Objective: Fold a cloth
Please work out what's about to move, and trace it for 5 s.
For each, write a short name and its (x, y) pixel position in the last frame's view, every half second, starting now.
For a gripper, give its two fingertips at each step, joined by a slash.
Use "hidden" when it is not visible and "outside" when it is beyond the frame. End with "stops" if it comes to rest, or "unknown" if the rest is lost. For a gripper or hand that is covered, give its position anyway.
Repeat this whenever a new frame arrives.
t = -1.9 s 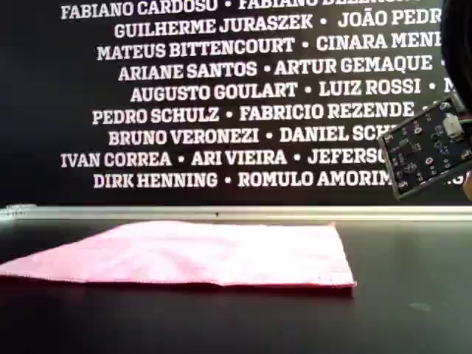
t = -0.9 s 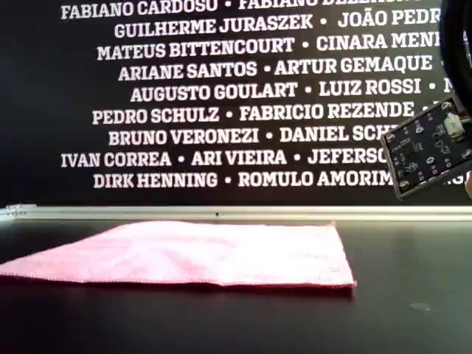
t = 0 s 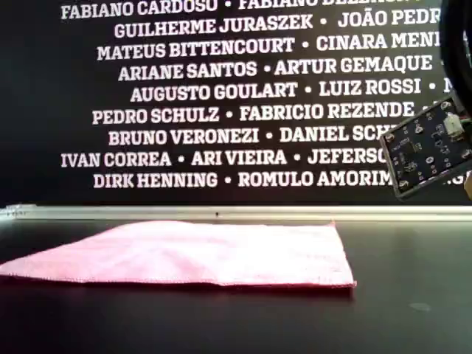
left gripper: outside outside outside outside (0, 279)/(6, 261) (4, 277)/(17, 259) (10, 275)/(27, 257) (16, 272)/(38, 256) (17, 271)/(25, 262) (18, 272)/(22, 264) (35, 241)/(39, 235)
right gripper: outside outside (422, 178)/(407, 137) (386, 253)/(369, 217) (369, 298)/(353, 263) (357, 301)/(342, 268) (341, 293)/(326, 262) (324, 285)/(309, 257) (317, 284)/(311, 265) (313, 284)/(310, 272) (310, 248)/(307, 241)

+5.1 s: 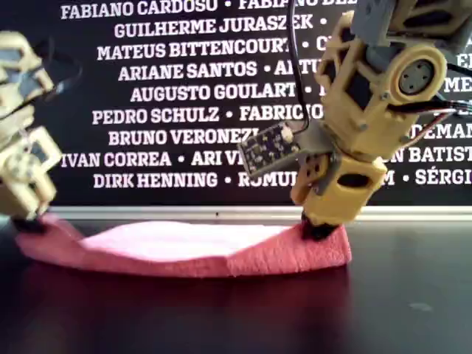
pink cloth: (196, 249) (206, 219) (212, 219) (213, 219) (214, 220) (212, 223) (208, 231) stops
left gripper: (41, 232)/(44, 226) (92, 194)/(96, 190) (122, 198)/(127, 194) (125, 194)/(129, 190) (128, 190)/(132, 186) (126, 195)/(132, 188) (117, 212)/(128, 200) (87, 121)/(96, 105) (31, 19)/(40, 7) outside outside
right gripper: (310, 237)/(306, 231) (308, 167)/(306, 162) (294, 173)/(291, 169) (299, 178)/(297, 174) (304, 184)/(302, 179) (310, 189)/(307, 183) (315, 195)/(310, 184) (330, 123)/(325, 106) (341, 23)/(336, 7) outside outside

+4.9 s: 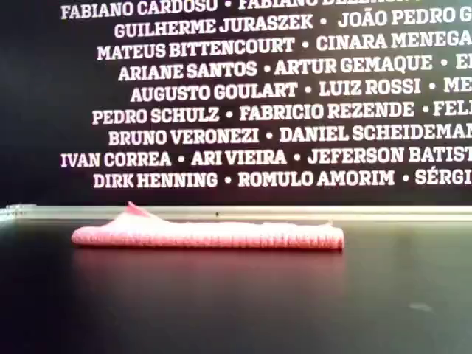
left gripper: outside outside outside outside outside (59, 259)/(79, 224) (68, 256)/(87, 222) (84, 250)/(99, 219) (94, 247)/(107, 220) (96, 246)/(106, 225) (98, 245)/(106, 231)
right gripper: outside outside (439, 122)/(438, 112) (430, 167)/(423, 143) (410, 218)/(397, 180) (356, 248)/(347, 214) (331, 257)/(324, 226) (326, 252)/(319, 224) (320, 249)/(313, 225) (313, 249)/(308, 229) (307, 249)/(302, 234)

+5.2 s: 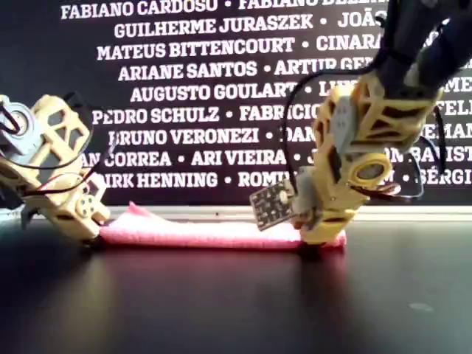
pink cloth: (212, 234) (210, 234) (204, 237) (201, 245) (196, 255) (189, 261) stops
left gripper: (99, 245)/(105, 233) (95, 246)/(99, 240) (76, 246)/(80, 240) (54, 242)/(57, 237) (27, 262)/(31, 255) (7, 258)/(14, 247) (0, 221)/(13, 204) outside outside outside outside
right gripper: (304, 249)/(300, 235) (305, 249)/(303, 241) (309, 253)/(307, 245) (326, 263)/(324, 254) (324, 262)/(322, 254) (315, 265)/(310, 251) (322, 270)/(310, 243) (423, 162)/(410, 133) (412, 197)/(398, 162) (401, 232)/(387, 191) (387, 254)/(373, 212)

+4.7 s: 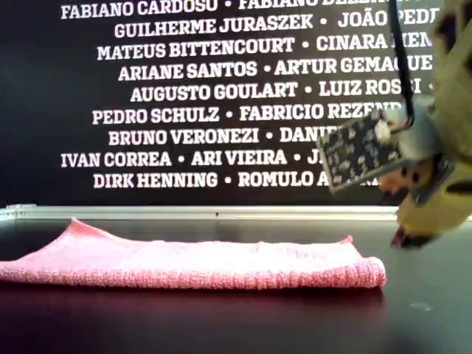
pink cloth: (190, 263) (189, 263) (189, 263) (188, 263) (184, 260) (183, 252) (157, 243) (123, 241) (96, 250) (93, 252) (98, 253)
right gripper: (396, 246)/(382, 203) (380, 260)/(367, 219) (365, 273)/(353, 235) (349, 287)/(338, 251) (342, 262)/(336, 241) (326, 222)/(323, 213) (211, 184)/(208, 177) (87, 182)/(84, 176) (5, 251)/(2, 244) (9, 257)/(6, 250) (34, 212)/(27, 199)

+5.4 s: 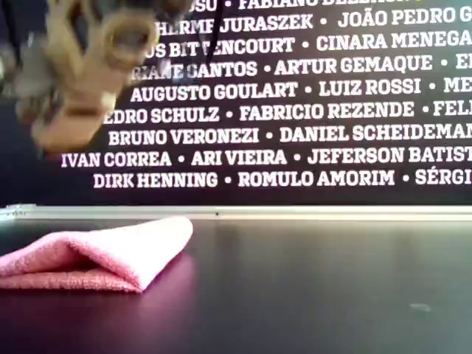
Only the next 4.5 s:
right gripper: (41, 159)/(27, 131) (187, 84)/(171, 51) outside outside outside outside outside outside outside outside

